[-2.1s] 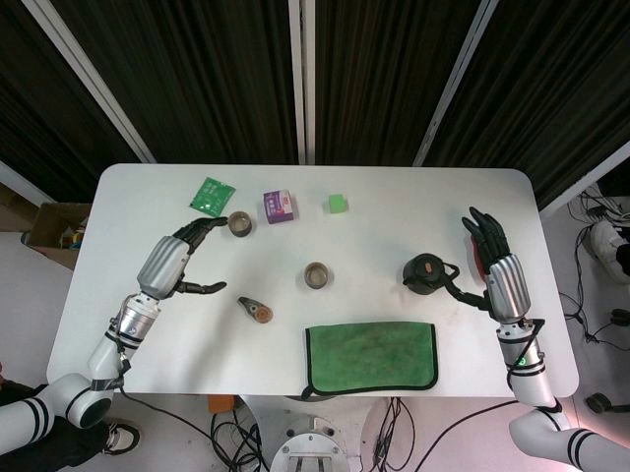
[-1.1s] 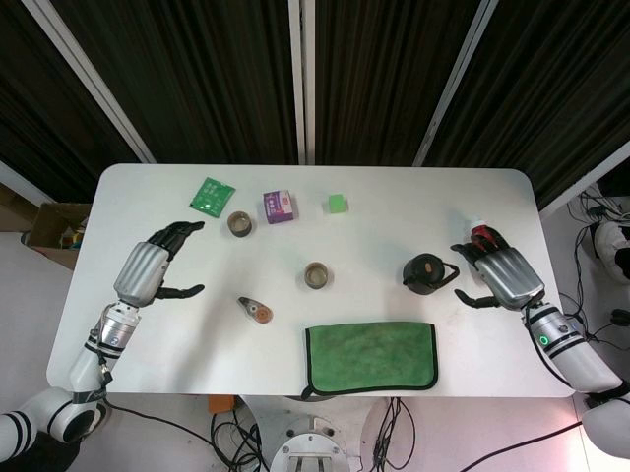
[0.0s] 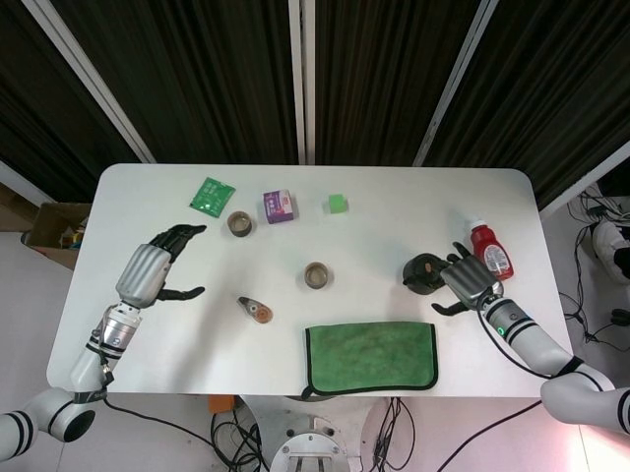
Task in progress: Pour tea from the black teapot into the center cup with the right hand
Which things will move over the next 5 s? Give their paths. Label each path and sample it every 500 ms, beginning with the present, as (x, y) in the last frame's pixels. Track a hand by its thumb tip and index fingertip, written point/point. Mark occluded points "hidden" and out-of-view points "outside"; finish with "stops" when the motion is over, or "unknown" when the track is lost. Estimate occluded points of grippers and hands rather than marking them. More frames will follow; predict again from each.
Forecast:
black teapot: (426, 273) (426, 273) (426, 273) (425, 275) (426, 279) (428, 282) (427, 286) (428, 286) (430, 281) (421, 270) (389, 260)
right robot hand: (432, 305)/(439, 264) (428, 304)/(436, 266) (423, 305)/(433, 269) (420, 304)/(429, 269) (416, 298)/(425, 269) (417, 288)/(425, 268) (420, 278)/(427, 266) (421, 273)/(427, 263) (419, 270)/(425, 262) (409, 259)/(416, 251) (374, 250)/(380, 241)

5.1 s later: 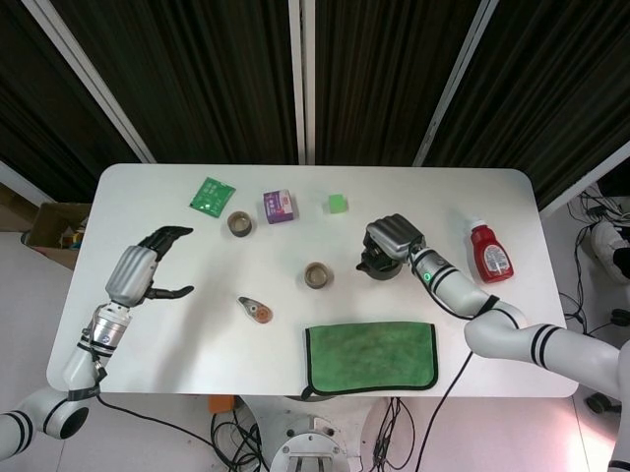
black teapot: (381, 258) (357, 254) (346, 251) (341, 249) (339, 248) (336, 246) (337, 244) (338, 243) (339, 244) (338, 246) (334, 248)
right robot hand: (366, 248)/(372, 239) (339, 247)/(342, 236) (327, 247)/(328, 236) (322, 248)/(320, 238) (319, 249)/(315, 239) (316, 249)/(312, 240) (316, 248)/(312, 239) (315, 248)/(311, 239) stops

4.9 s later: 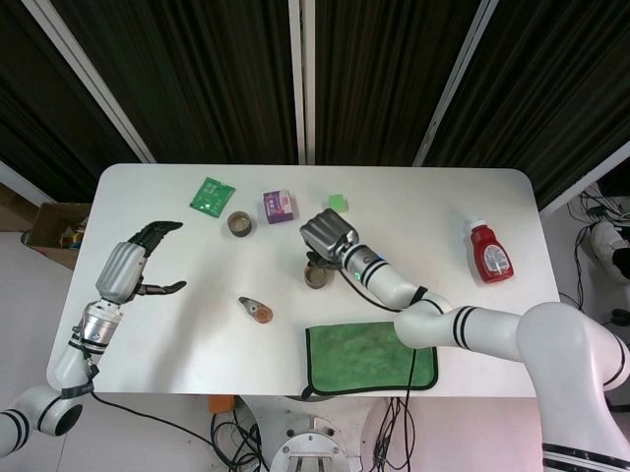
black teapot: (334, 247) (347, 254) (381, 262) (406, 268) (413, 272) (414, 273) stops
right robot hand: (312, 245)/(310, 235) (330, 244)/(334, 235) (369, 248)/(376, 239) (396, 254)/(405, 245) (402, 258)/(410, 250) (404, 260)/(411, 251) (405, 260)/(412, 251) stops

